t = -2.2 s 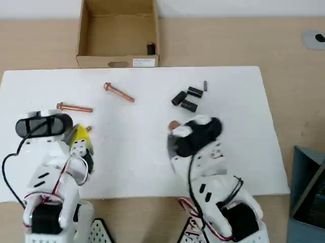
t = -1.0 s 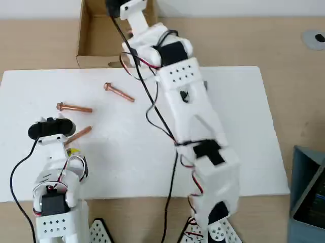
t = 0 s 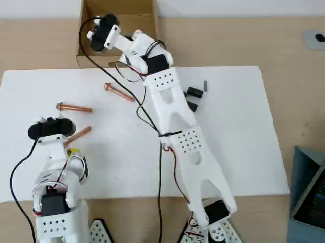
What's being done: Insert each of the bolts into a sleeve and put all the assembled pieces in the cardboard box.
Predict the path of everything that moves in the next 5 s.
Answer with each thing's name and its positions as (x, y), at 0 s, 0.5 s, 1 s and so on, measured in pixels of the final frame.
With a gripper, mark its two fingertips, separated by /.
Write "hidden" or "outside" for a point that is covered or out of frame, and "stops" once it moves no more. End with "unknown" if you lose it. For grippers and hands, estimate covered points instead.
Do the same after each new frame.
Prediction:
right gripper: (125, 61)/(134, 54) (131, 59)/(141, 51) (137, 57)/(148, 48) (143, 55)/(155, 46) (157, 73)/(169, 64) (171, 92)/(182, 82) (182, 105)/(192, 95) (186, 109)/(194, 98) (187, 110)/(193, 100) (188, 107)/(192, 98) (188, 102)/(192, 94)

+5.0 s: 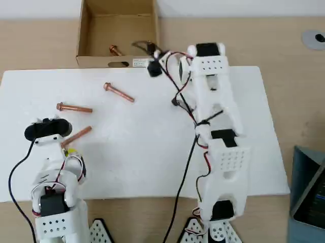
copper bolt: (75, 108) (75, 108) (75, 108) (75, 108) (75, 108) (75, 108) (75, 108) (75, 109) (74, 113) (75, 113) (87, 116)
left gripper: (68, 150)/(71, 149) (68, 150)/(71, 149) (68, 150)/(71, 149) (57, 137)/(60, 137) (58, 112)/(56, 118) (60, 98)/(56, 109) (65, 101)/(60, 113) (69, 104)/(64, 117) (67, 108)/(62, 117) (67, 107)/(64, 114) (80, 108)/(79, 113)
right gripper: (188, 102)/(192, 94) (195, 99)/(202, 92) (221, 119)/(232, 116) (245, 125)/(255, 125) (249, 129)/(260, 131) (251, 133)/(262, 135) (251, 133)/(262, 135) (251, 133)/(262, 135) (251, 133)/(262, 135) (252, 131)/(263, 133) (253, 129)/(264, 131)

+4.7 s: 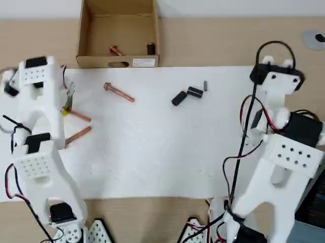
copper bolt: (75, 113) (96, 117) (116, 121) (124, 130) (122, 139) (116, 130) (111, 126) (113, 117) (127, 124) stops
black sleeve: hidden hidden hidden hidden hidden (193, 121) (171, 128) (149, 139) (148, 140) (145, 142) (143, 144)
left gripper: (68, 106)/(64, 113) (88, 109)/(89, 112) (109, 111)/(113, 111) (116, 120)/(122, 118) (114, 129)/(120, 127) (106, 121)/(114, 117) (98, 118)/(108, 114) (97, 111)/(110, 106) (110, 116)/(124, 111) (112, 114)/(126, 110) (115, 112)/(128, 109)
right gripper: (253, 130)/(264, 132) (252, 129)/(264, 130) (251, 128)/(263, 129) (236, 128)/(249, 127) (213, 128)/(225, 125) (192, 126)/(203, 121) (166, 134)/(177, 126) (146, 146)/(155, 136) (145, 146)/(154, 137) (143, 148)/(152, 138) (141, 150)/(150, 139)

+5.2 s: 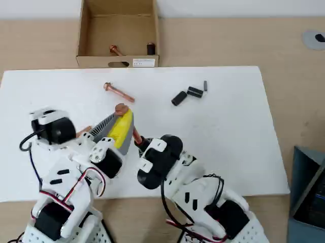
copper bolt: (129, 124) (128, 125) (136, 143) (141, 142) (147, 141) (163, 130) (191, 114) (185, 85) hidden hidden hidden
black sleeve: (143, 144) (142, 144) (142, 145) (145, 145) (149, 142) (165, 132) (192, 118) hidden hidden hidden hidden
left gripper: (116, 112)/(129, 109) (115, 115)/(127, 112) (124, 140)/(137, 138) (128, 139)/(145, 139) (115, 130)/(129, 133) (92, 127)/(95, 128) (83, 145)/(87, 145) (82, 152)/(86, 152) stops
right gripper: (141, 150)/(149, 139) (140, 150)/(149, 139) (140, 151)/(148, 140) (141, 150)/(150, 139) (145, 147)/(154, 135) (159, 136)/(170, 127) (185, 120)/(198, 116) (178, 93)/(190, 87) (163, 71)/(174, 66) (150, 55)/(158, 50) (137, 55)/(145, 49)

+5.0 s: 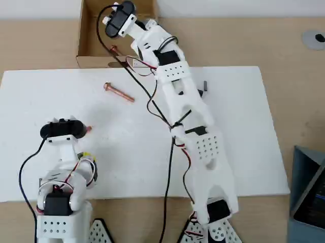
right gripper: (137, 55)/(145, 49) (133, 55)/(145, 46) (140, 42)/(153, 32) (151, 43)/(165, 32) (196, 43)/(210, 36) (215, 45)/(231, 41) (209, 63)/(225, 61) (197, 85)/(212, 85) (181, 100)/(195, 100) (173, 94)/(187, 96) (170, 92)/(185, 94)

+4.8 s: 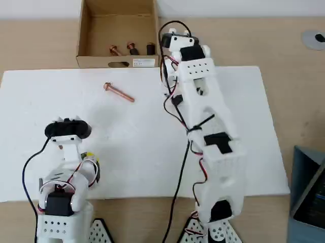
black sleeve: (179, 98) (179, 99) (179, 99) (179, 99) (179, 99) (181, 103) (180, 104) (182, 106) (182, 106) (181, 107) (180, 91)
right gripper: (170, 92)/(185, 93) (169, 94)/(184, 97) (169, 94)/(184, 97) (167, 96)/(184, 99) (166, 97)/(184, 100) (171, 99)/(188, 102) (169, 99)/(186, 103) (169, 100)/(187, 105) (171, 102)/(186, 106) (173, 104)/(186, 106) (174, 90)/(185, 92)

